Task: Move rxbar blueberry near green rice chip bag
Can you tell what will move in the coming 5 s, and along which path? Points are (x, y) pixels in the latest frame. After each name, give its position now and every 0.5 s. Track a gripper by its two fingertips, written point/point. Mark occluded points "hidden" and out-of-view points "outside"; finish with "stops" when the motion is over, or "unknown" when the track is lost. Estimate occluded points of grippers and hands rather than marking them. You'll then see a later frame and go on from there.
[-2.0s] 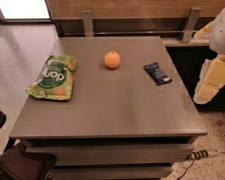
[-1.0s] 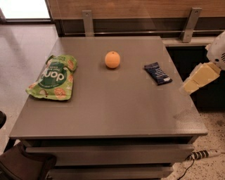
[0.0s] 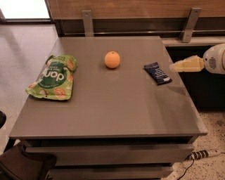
white gripper with yellow fingers: (171, 67)/(207, 55) (164, 58)/(199, 49) (160, 62)/(195, 53) (153, 70)/(188, 60) (150, 74)/(183, 64) (148, 75)/(179, 67) (146, 77)/(174, 69) (151, 75)/(169, 70) (155, 73)/(165, 70) stops

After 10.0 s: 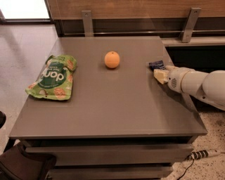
dark blue rxbar blueberry bar: (161, 71) (161, 71) (161, 71) (161, 69) (161, 63) (161, 58) (153, 57) (136, 69) (118, 82) (102, 86) (85, 91)
white gripper with yellow fingers: (155, 73)/(164, 69) (155, 73)/(164, 69) (155, 73)/(164, 69) (155, 71)/(164, 67) (155, 65)/(164, 60) (155, 61)/(164, 55) (148, 61)/(158, 53) (131, 75)/(140, 64) (114, 88)/(123, 76) (97, 93)/(105, 80) (80, 97)/(88, 84)

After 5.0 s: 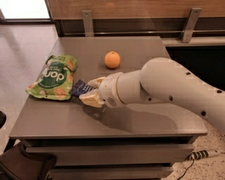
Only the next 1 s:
dark blue rxbar blueberry bar: (85, 91) (83, 93) (81, 94)
white gripper with yellow fingers: (80, 97)/(88, 84) (78, 99)/(86, 85) (76, 101)/(84, 86)

